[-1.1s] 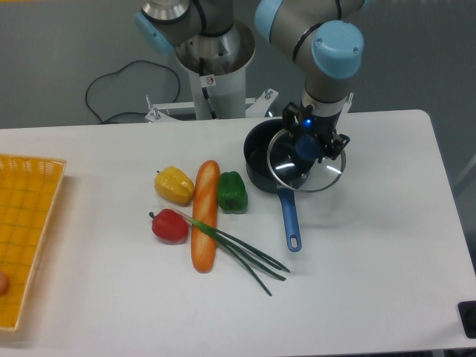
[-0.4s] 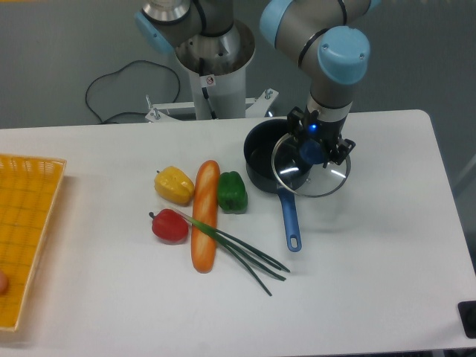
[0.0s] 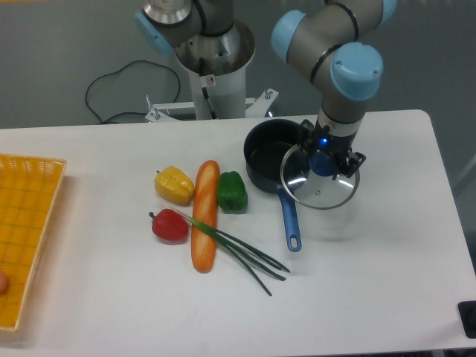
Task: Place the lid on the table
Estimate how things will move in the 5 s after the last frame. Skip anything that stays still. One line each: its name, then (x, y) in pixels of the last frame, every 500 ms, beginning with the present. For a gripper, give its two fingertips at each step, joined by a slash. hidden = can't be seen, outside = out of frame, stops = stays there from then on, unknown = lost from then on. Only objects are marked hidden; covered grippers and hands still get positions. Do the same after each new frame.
glass lid with blue knob: (320, 176) (339, 190) (361, 198) (368, 207) (370, 216) (368, 219) (366, 220) (365, 221) stops
gripper: (332, 175)/(312, 162) (352, 188)/(331, 175) (376, 198)/(355, 185) (384, 208)/(363, 195) (384, 217)/(364, 204) (381, 220)/(361, 207) (379, 221)/(360, 208) (378, 222)/(359, 208) stops

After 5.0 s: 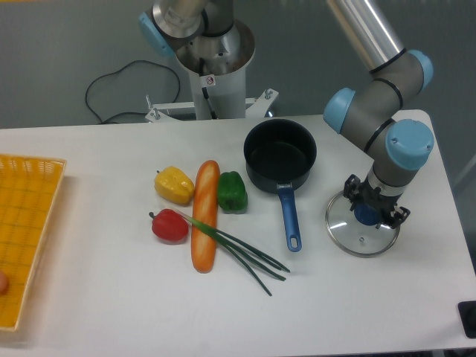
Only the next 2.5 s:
gripper: (376, 224)/(356, 210) (377, 225)/(355, 210) (382, 227)/(351, 205) (388, 225)/(354, 203) (397, 218)/(363, 194) (408, 211)/(372, 188)

